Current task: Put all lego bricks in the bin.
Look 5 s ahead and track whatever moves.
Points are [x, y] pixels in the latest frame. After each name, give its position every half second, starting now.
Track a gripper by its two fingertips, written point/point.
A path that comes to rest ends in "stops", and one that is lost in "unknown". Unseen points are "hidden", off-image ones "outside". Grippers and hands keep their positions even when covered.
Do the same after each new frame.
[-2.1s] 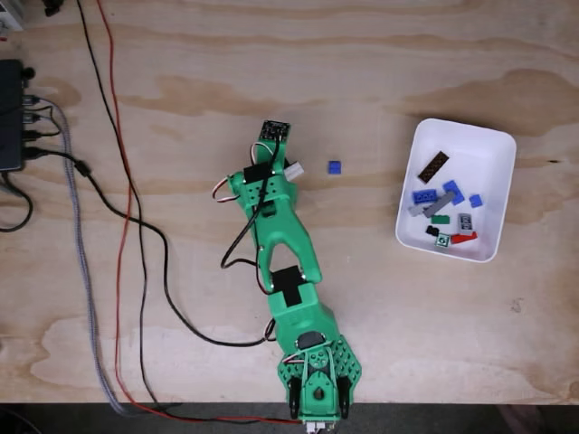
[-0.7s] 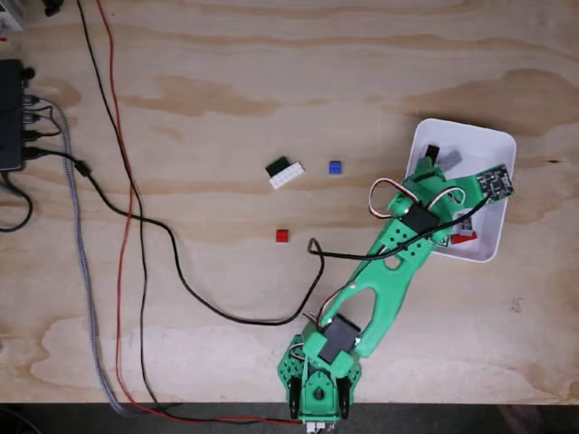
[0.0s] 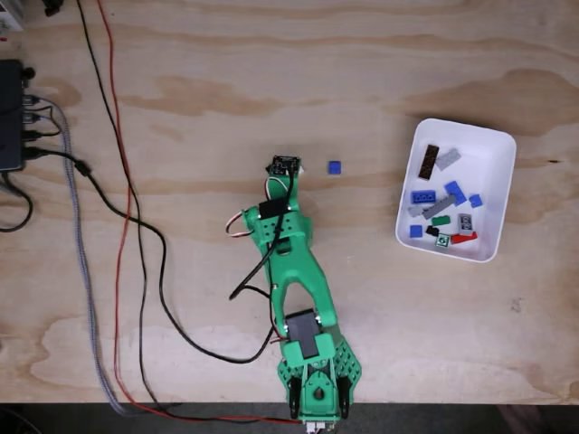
gripper: [294, 243]/[276, 241] [298, 235]/[281, 232] [291, 233]/[286, 232] [334, 160]/[330, 155] [445, 206]/[443, 193] [391, 177]/[387, 154] [321, 182]/[318, 163] [344, 177]/[343, 169] [341, 181]/[340, 172] [328, 184]/[326, 179] [382, 164]/[381, 158]

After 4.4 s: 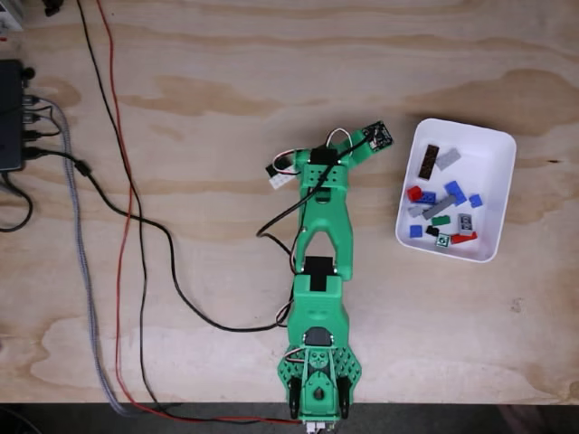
dark green brick: [278, 166] [278, 166] [278, 166] [278, 166] hidden hidden hidden hidden [464, 183] hidden [452, 200]
long white brick: [287, 175] [287, 175] [287, 175] [287, 175] [287, 175] [287, 175] [291, 180] [299, 190] [309, 199] [312, 203] [312, 203]
gripper: [328, 184]/[326, 178] [357, 182]/[356, 177] [466, 198]/[466, 192] [382, 170]/[377, 153] [284, 186]/[275, 175] [284, 177]/[276, 168] [282, 170]/[276, 163] [278, 169]/[276, 166] [428, 157]/[427, 153] [462, 194]/[461, 178] [323, 224]/[306, 222]

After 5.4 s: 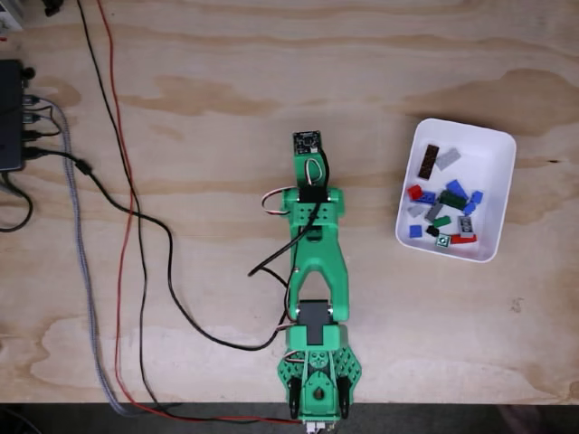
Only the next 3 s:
long white brick: hidden hidden [340, 138] hidden hidden [441, 221] [441, 221]
gripper: [321, 207]/[297, 208] [322, 199]/[316, 199] [346, 141]/[341, 138] [452, 212]/[448, 207] [459, 206]/[445, 187] [341, 253]/[341, 253] [337, 268]/[336, 268]

